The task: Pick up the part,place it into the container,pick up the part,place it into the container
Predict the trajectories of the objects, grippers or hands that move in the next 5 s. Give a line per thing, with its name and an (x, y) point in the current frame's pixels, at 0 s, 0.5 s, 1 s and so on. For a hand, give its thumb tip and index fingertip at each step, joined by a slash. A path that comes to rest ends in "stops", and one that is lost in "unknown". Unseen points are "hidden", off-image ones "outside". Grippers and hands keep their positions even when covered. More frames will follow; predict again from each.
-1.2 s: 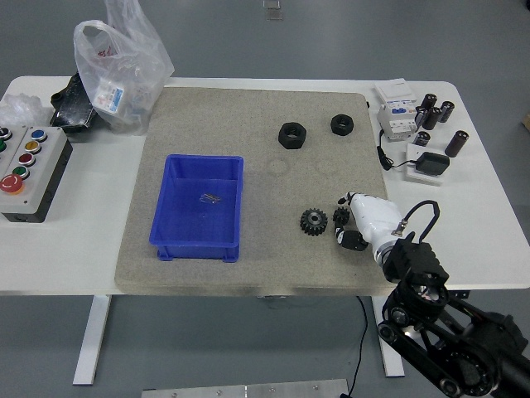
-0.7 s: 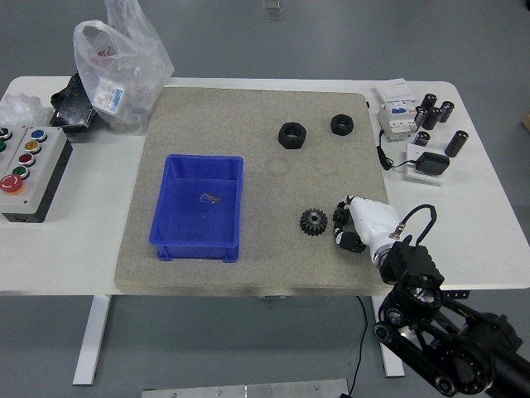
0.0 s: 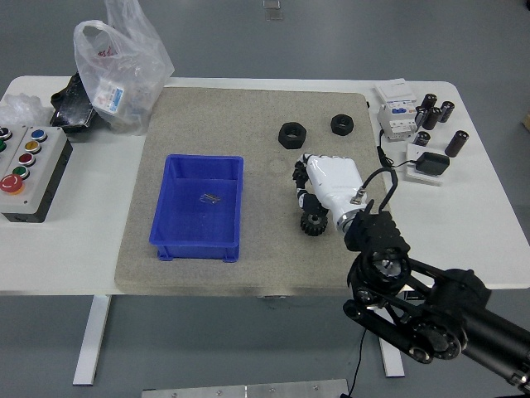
small black gear: (301, 173) (220, 201) (225, 244) (225, 244) (225, 244) (225, 244) (225, 244) (225, 244) (214, 242) (196, 240) (196, 240)
large black gear: (314, 221) hidden (314, 221) (314, 221) (314, 221) (314, 221) (289, 203) (237, 187) (200, 206) (179, 212) (183, 211)
white and black robot hand: (299, 182)/(297, 164) (215, 189)/(205, 161) (247, 196)/(242, 155) (302, 210)/(314, 164) (296, 238)/(316, 185) (301, 236)/(314, 195) (281, 217)/(286, 189) (232, 203)/(231, 165) (221, 200)/(222, 150) (269, 165)/(279, 126) (348, 155)/(357, 142)

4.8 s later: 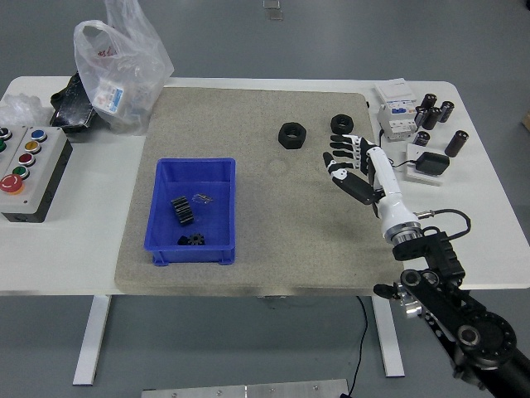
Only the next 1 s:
white and black robot hand: (325, 154)/(331, 138) (382, 156)/(395, 148) (382, 157)/(394, 150)

